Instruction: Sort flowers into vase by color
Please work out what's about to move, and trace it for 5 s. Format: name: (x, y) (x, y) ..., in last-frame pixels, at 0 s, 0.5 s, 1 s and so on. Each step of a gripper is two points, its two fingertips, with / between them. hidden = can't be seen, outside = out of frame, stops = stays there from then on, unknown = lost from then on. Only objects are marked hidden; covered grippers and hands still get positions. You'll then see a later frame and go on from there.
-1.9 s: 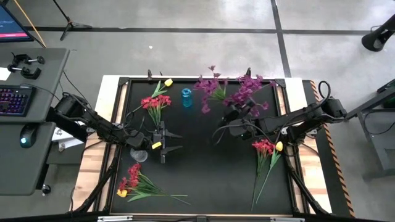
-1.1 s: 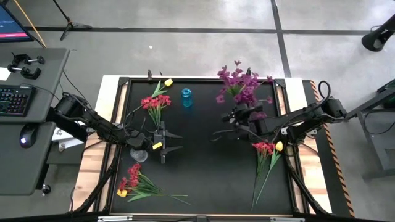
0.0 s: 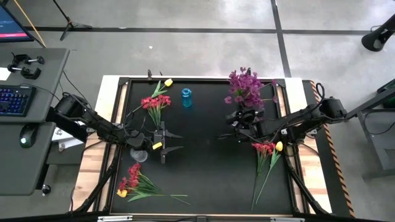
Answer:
purple flower bunch: (241, 92) (236, 94) (233, 97) (230, 99) (228, 99) (229, 99) (231, 99) (230, 99) (224, 102) stops
purple flower bunch: (250, 99) (249, 99) (245, 100) (242, 101) (240, 101) (239, 102) (240, 102) (240, 102) (236, 106) stops
right gripper: (239, 105)/(241, 104) (236, 105)/(238, 105) (233, 109)/(235, 108) (231, 109)/(233, 108) (229, 109)/(231, 108) (229, 109)/(231, 108) (231, 110)/(233, 109) (230, 110)/(231, 109) (225, 111)/(229, 108) (220, 114)/(232, 104) (218, 127)/(229, 113)

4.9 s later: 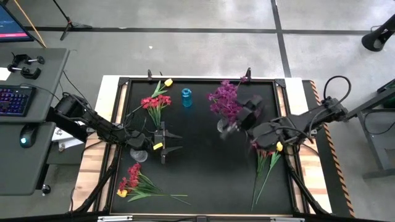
red flower bunch: (261, 163) (261, 163) (261, 163) (262, 162) (262, 161) (258, 161) (241, 163) (198, 169) (172, 143) (175, 124) (189, 137)
yellow tulip: (272, 166) (272, 166) (272, 166) (272, 166) (272, 166) (275, 167) (280, 167) stops
left gripper: (183, 138)/(183, 147) (183, 138)/(183, 147) (183, 138)/(183, 147) (183, 138)/(183, 147) (183, 138)/(183, 147) (182, 138)/(182, 148) (179, 141)/(179, 151) (170, 149)/(167, 160) (160, 157)/(156, 168) (164, 151)/(161, 162) (179, 137)/(179, 147)
right gripper: (222, 115)/(236, 101) (203, 175)/(204, 160) (217, 169)/(225, 157) (233, 168)/(240, 161) (250, 168)/(254, 165) (257, 165)/(259, 165) (243, 166)/(245, 165) (205, 175)/(206, 174) (181, 146)/(181, 144) (182, 125)/(183, 123) (195, 134)/(195, 132)

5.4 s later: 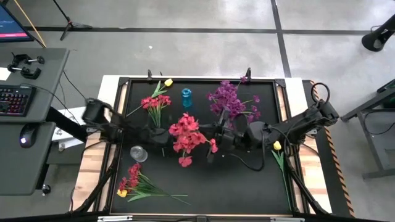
purple flower bunch: (224, 103) (224, 103) (225, 102) (227, 100) (230, 99) (234, 97) (239, 94) stops
purple flower bunch: (235, 107) (235, 107) (236, 107) (238, 106) (240, 105) (244, 102) (249, 97) stops
clear ribbed glass vase: (223, 125) (223, 125) (224, 123) (227, 122) (229, 120) (233, 118) (237, 115) stops
red flower bunch: (193, 138) (195, 144) (195, 144) (195, 144) (195, 144) (195, 144) (196, 143) (193, 134) (178, 122) (181, 80) (183, 74)
left gripper: (196, 133)/(196, 143) (221, 128)/(219, 136) (226, 124)/(225, 133) (228, 122)/(227, 131) (230, 120)/(228, 129) (232, 119)/(230, 127) (234, 117)/(233, 125) (230, 118)/(228, 126) (188, 126)/(188, 134) (167, 149)/(167, 151) (166, 148)/(166, 150)
right gripper: (199, 133)/(199, 131) (202, 135)/(202, 133) (202, 135)/(202, 133) (202, 135)/(202, 133) (202, 135)/(202, 133) (202, 135)/(203, 133) (202, 134)/(203, 132) (199, 130)/(200, 128) (185, 121)/(186, 119) (182, 85)/(183, 83) (182, 79)/(183, 77)

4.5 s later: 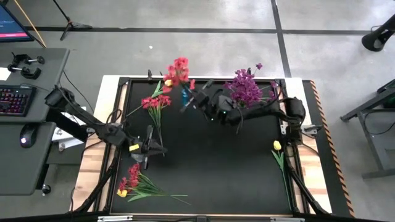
red flower bunch: (181, 80) (183, 74) (184, 73) (185, 81) (187, 85) stops
left gripper: (167, 149)/(167, 151) (166, 148)/(166, 150) (166, 148)/(166, 150) (166, 147)/(166, 149) (167, 146)/(167, 148) (168, 142)/(168, 144) (167, 138)/(167, 139) (166, 134)/(166, 136) (165, 133)/(165, 134) stops
right gripper: (182, 85)/(183, 83) (182, 79)/(183, 77) (182, 77)/(183, 75) (183, 83)/(184, 81) (186, 95)/(194, 83) (195, 115)/(203, 99) (183, 161)/(186, 146) (167, 189)/(168, 175) (162, 194)/(163, 183) (163, 195)/(164, 187) (164, 195)/(165, 192)

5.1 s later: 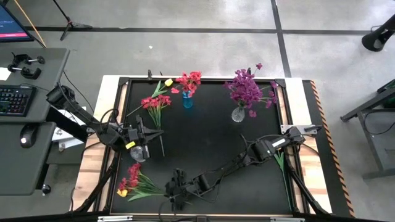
red flower bunch with long leaves: (146, 184) (156, 175) (167, 166) (175, 156) (176, 143) (168, 122) (153, 122) (152, 118) (150, 114) (147, 108) (146, 96)
left gripper: (164, 131)/(164, 132) (163, 130)/(163, 131) (162, 129)/(162, 130) (161, 128)/(161, 130) (159, 128)/(159, 130) (159, 127)/(160, 131) (165, 122)/(168, 133) (167, 121)/(170, 130) (170, 123)/(171, 127) (168, 118)/(168, 119) (162, 104)/(163, 106)
right gripper: (164, 195)/(165, 193) (172, 184)/(172, 181) (179, 172)/(180, 170) (187, 161)/(188, 159) (196, 157)/(196, 155) (188, 138)/(189, 137) (174, 134)/(174, 132) (173, 130)/(173, 128) (172, 128)/(173, 126) (176, 125)/(181, 119) (187, 129)/(197, 116)

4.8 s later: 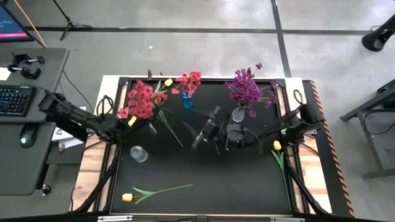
red flower bunch with long leaves: (145, 104) (146, 86) (150, 71) (161, 70) (161, 71) (162, 72) (164, 74) (169, 78) stops
left gripper: (162, 110)/(162, 112) (163, 95)/(164, 97) (167, 83)/(168, 85) (175, 82)/(176, 84) (175, 82)/(176, 84) (175, 83)/(176, 84) (175, 83)/(176, 85) (178, 83)/(179, 85) (177, 84)/(179, 88) (171, 84)/(175, 90) (162, 83)/(168, 91)
right gripper: (183, 122)/(193, 110) (195, 141)/(205, 126) (204, 155)/(214, 139) (204, 155)/(214, 139) (204, 155)/(214, 139) (204, 155)/(214, 139) (203, 153)/(213, 137) (202, 152)/(212, 135) stops

